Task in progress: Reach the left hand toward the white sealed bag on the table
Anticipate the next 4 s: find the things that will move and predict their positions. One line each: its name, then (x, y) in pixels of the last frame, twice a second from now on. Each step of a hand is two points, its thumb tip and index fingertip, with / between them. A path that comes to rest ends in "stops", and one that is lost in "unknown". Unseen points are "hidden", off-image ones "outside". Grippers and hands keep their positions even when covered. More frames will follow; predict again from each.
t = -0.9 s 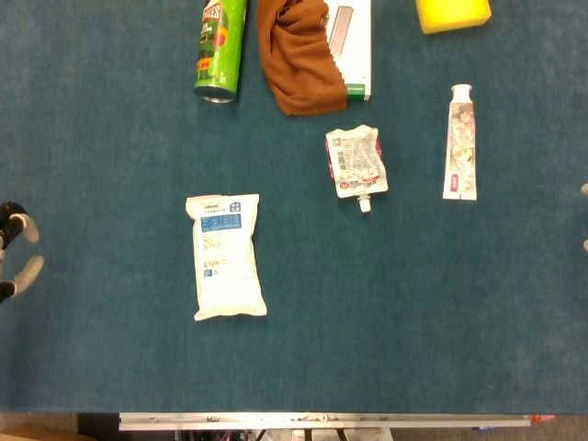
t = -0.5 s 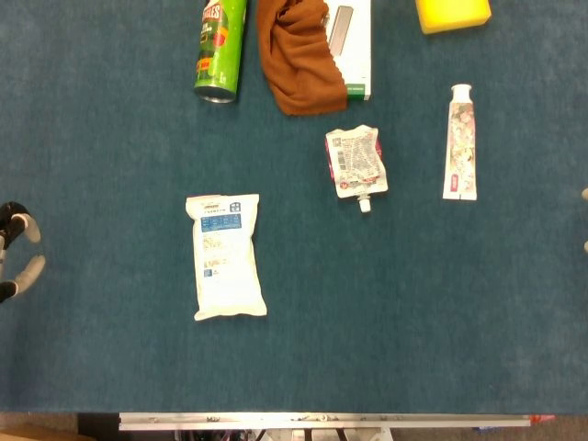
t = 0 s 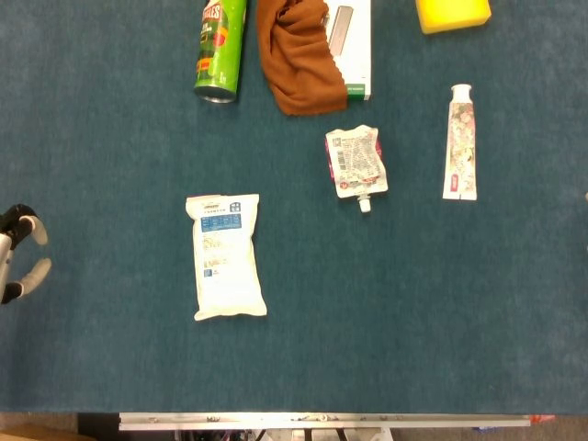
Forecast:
left robot hand: (48, 261)/(43, 243) (53, 258)/(45, 245) (88, 278)/(26, 279) (85, 278)/(26, 280) (60, 221)/(29, 268) (79, 225)/(90, 268) (77, 232)/(95, 281) (77, 227)/(94, 278) (74, 226)/(92, 277)

